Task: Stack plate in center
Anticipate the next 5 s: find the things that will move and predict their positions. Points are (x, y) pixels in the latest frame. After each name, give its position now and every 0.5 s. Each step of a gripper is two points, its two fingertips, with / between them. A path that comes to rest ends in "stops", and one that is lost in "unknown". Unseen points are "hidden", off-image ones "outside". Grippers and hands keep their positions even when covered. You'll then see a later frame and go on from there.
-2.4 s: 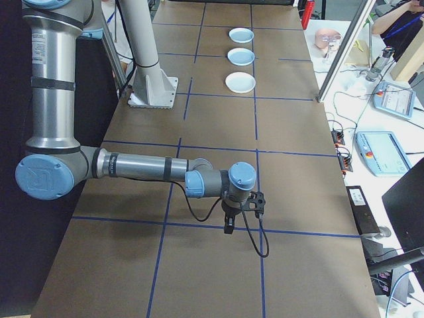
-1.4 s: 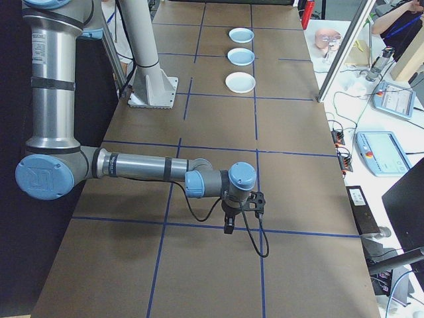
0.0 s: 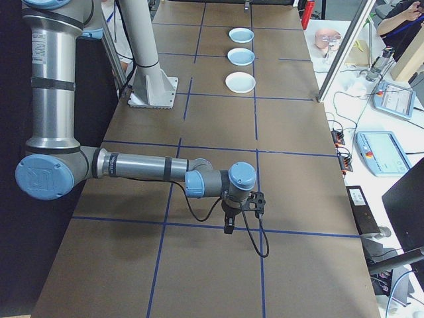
right gripper: (246, 12)/(246, 9) (246, 17)/(246, 14) (246, 22)/(246, 20) (246, 26)/(246, 23) (245, 28)/(245, 26) (245, 29)/(245, 27) (246, 28)/(246, 26) (246, 27)/(246, 26) (247, 26)/(247, 25) (248, 25)/(248, 24) (243, 36)/(243, 35)

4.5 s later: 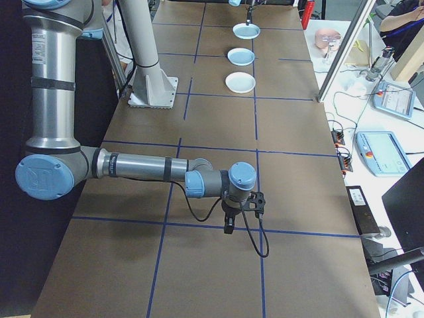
light blue plate: (246, 30) (241, 41) (241, 46) (242, 50) (241, 53) stops
right gripper: (248, 25)/(248, 24) (243, 36)/(243, 35) (243, 40)/(243, 39) (243, 43)/(243, 42) (244, 45)/(244, 43) (244, 48)/(244, 45) (245, 53)/(245, 50) (246, 58)/(246, 55) (245, 64)/(245, 60) (241, 71)/(241, 68) (239, 75)/(239, 72)

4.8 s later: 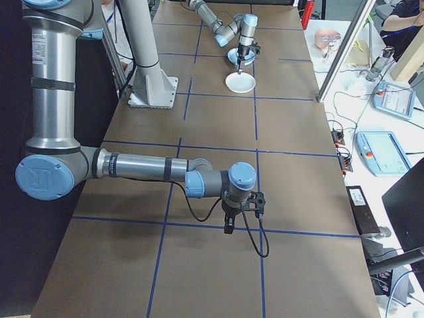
white plate: (240, 82) (240, 82) (241, 81) (251, 64) (248, 57) (244, 50) (243, 51) (243, 52) stops
right gripper: (239, 75)/(239, 72) (238, 75)/(238, 72) (239, 72)/(239, 71) (248, 55)/(248, 54) (246, 49)/(246, 47) (243, 42)/(243, 41) (242, 43)/(242, 41) (241, 44)/(241, 43) (241, 45)/(241, 43) (242, 42)/(242, 40) (245, 37)/(245, 34)

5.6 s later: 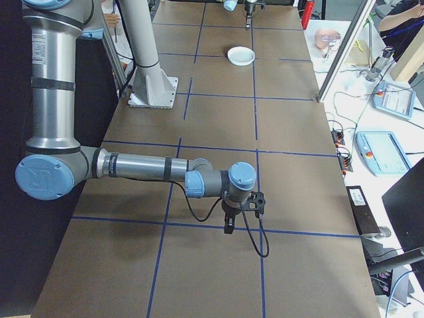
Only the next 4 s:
right gripper: (247, 30)/(247, 28) (250, 6)/(250, 3) outside outside outside outside outside outside outside

